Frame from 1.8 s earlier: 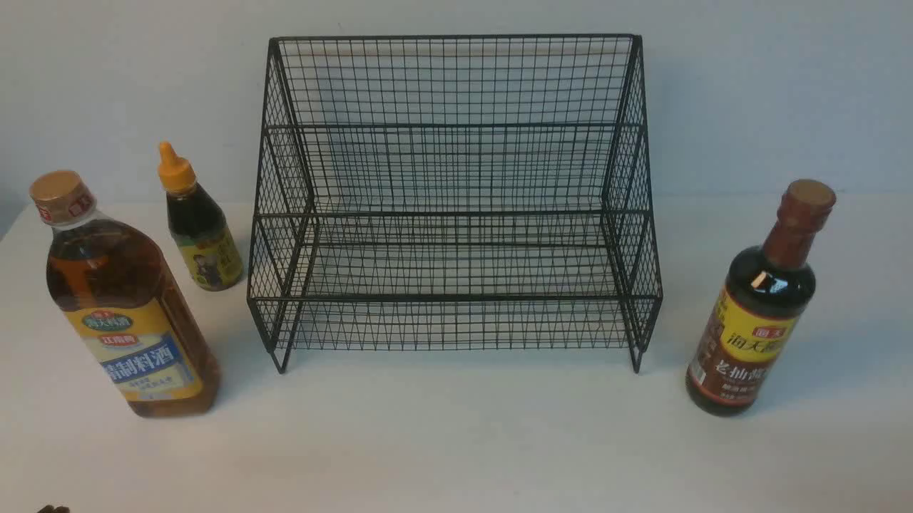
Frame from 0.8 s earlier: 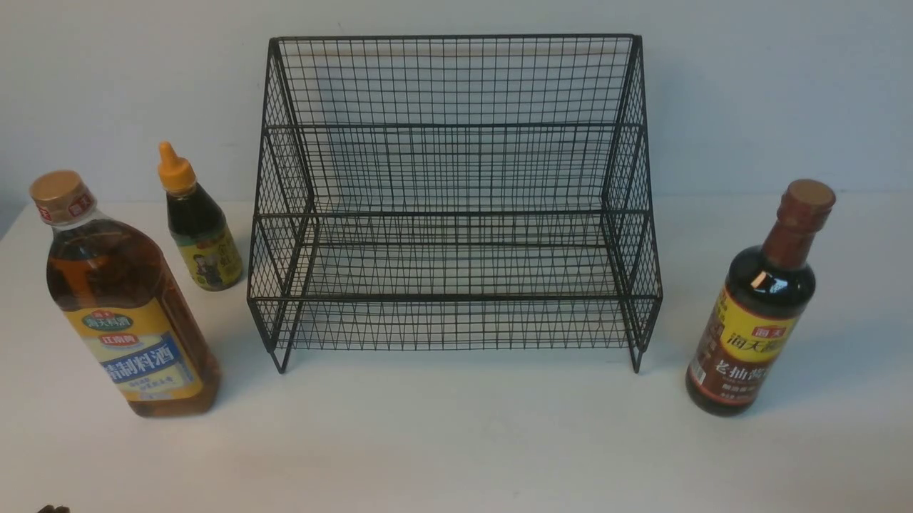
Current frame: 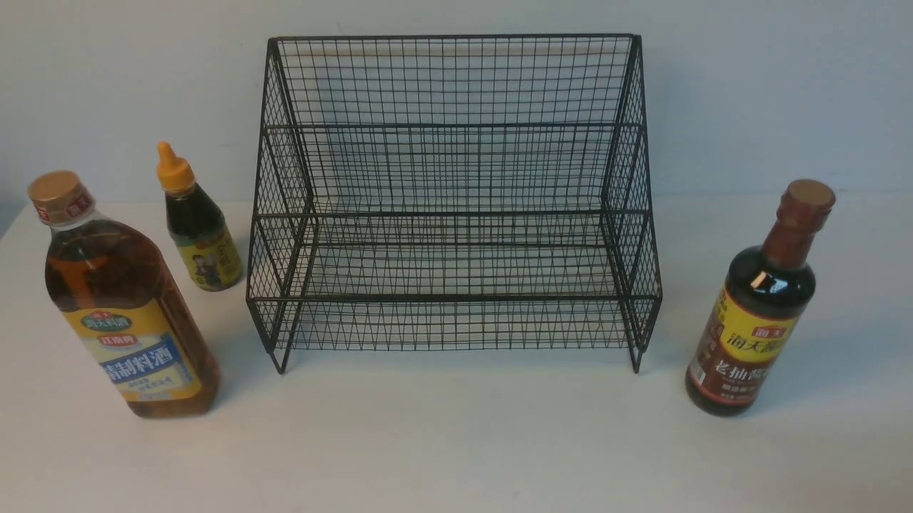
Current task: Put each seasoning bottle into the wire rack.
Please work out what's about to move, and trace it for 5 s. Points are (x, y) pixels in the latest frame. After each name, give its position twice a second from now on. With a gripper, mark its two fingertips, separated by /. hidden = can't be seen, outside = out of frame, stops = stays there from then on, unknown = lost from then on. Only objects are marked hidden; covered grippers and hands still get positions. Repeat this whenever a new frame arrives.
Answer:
large amber cooking wine bottle: (131, 305) (131, 305) (131, 305) (129, 305) (124, 302) (120, 270) (161, 182) (251, 170) (315, 160) (307, 162) (304, 180)
robot's left gripper: outside outside outside/(68, 135) (29, 186)/(111, 176) (66, 175)/(110, 172) (40, 101)/(89, 101) outside outside outside outside (264, 17)/(305, 16)

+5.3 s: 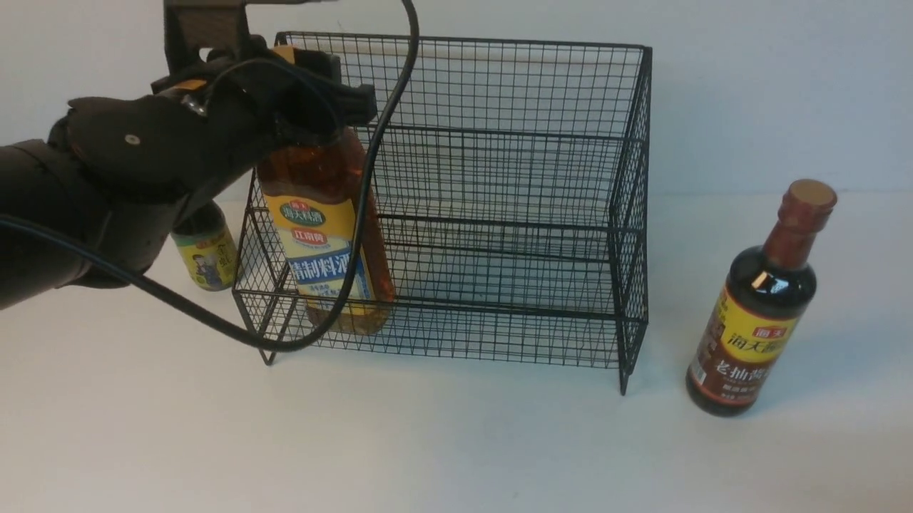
large amber cooking wine bottle: (321, 204) (338, 219) (344, 221) (352, 222) stops
robot's left gripper: (294, 59)/(332, 59) (315, 91)/(352, 92) (332, 101)/(376, 103) (336, 48)/(403, 55) (423, 114)/(423, 114) (305, 266)/(305, 266) (147, 282)/(147, 282) (14, 137)/(15, 137) (114, 94)/(136, 91) (143, 139)/(195, 133) (171, 160)/(197, 158)

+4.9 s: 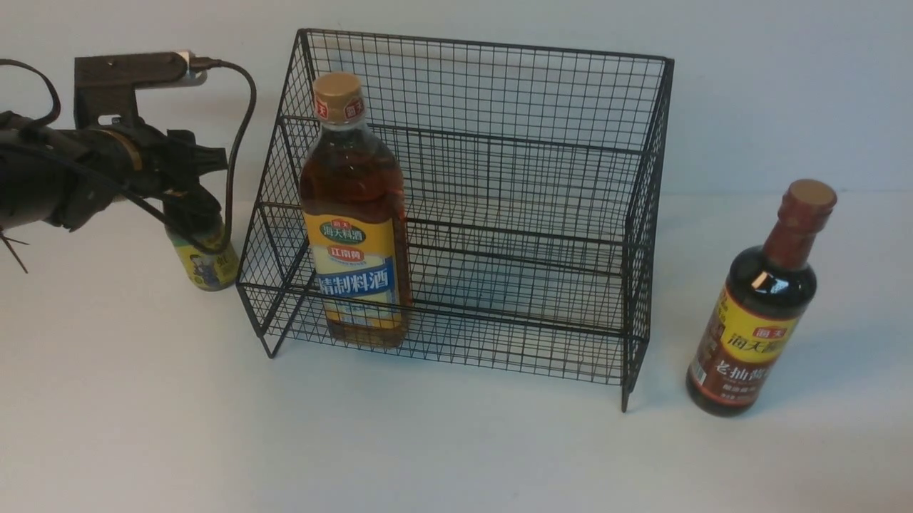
small sauce bottle with yellow nozzle: (198, 227) (161, 209) (181, 110) (281, 161) (500, 213) (546, 249) (522, 277) (512, 288) stops
robot's left gripper: (167, 161)/(202, 158) (136, 129)/(165, 128) outside (276, 7)/(321, 21) (538, 122)/(572, 140) (564, 143)/(594, 160) (536, 197)/(564, 210) (530, 206)/(568, 223) (455, 112)/(520, 135) (76, 59)/(76, 59) outside

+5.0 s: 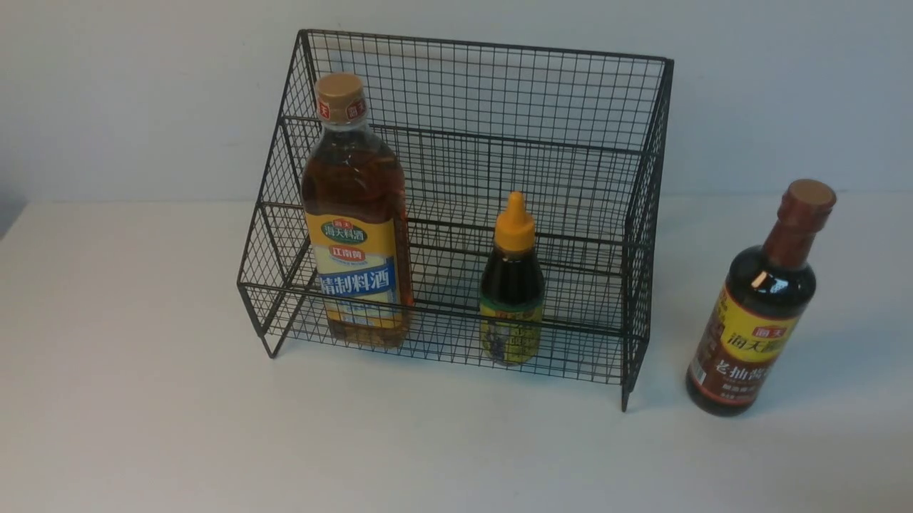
robot's right gripper: outside outside outside outside outside outside outside (892, 368)/(892, 368) (685, 392)/(685, 392) (810, 261)/(811, 261) (887, 247)/(888, 247)

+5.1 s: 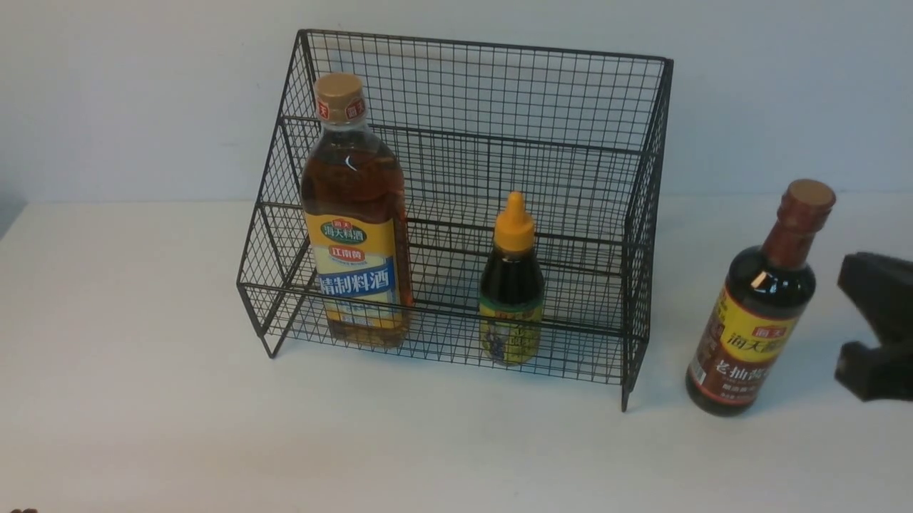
dark soy sauce bottle: (756, 305) (756, 305) (756, 305) (756, 305) (756, 305) (756, 305) (748, 276) (716, 214) (672, 167) (628, 121) (591, 106)
robot's right gripper: (848, 267)/(848, 267) (833, 248)/(887, 239) (765, 243)/(856, 234) (757, 244)/(846, 236) (747, 228)/(834, 223) (749, 230)/(817, 230) (747, 227)/(786, 225) (730, 102)/(771, 96) outside outside outside

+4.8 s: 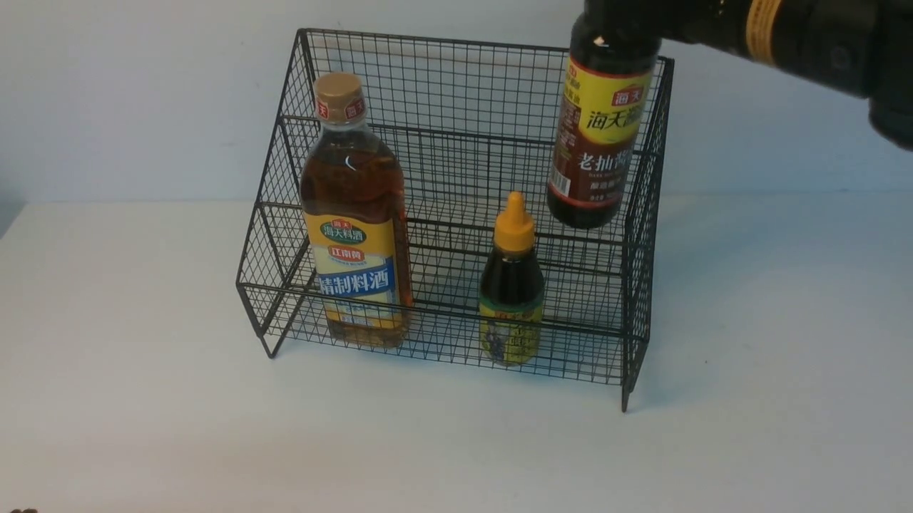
small sauce bottle with yellow nozzle: (512, 288) (509, 299) (506, 309) (504, 316) stops
dark soy sauce bottle: (602, 93) (574, 125) (546, 158) (532, 190) (523, 212) (513, 209) (500, 206) stops
black wire rack: (459, 209) (463, 217) (466, 225) (469, 230) stops
robot's right gripper: outside outside (532, 44)/(563, 39) (517, 110)/(545, 104) (504, 145)/(530, 136) (482, 156)/(519, 145) (480, 127)/(530, 115) outside outside outside outside

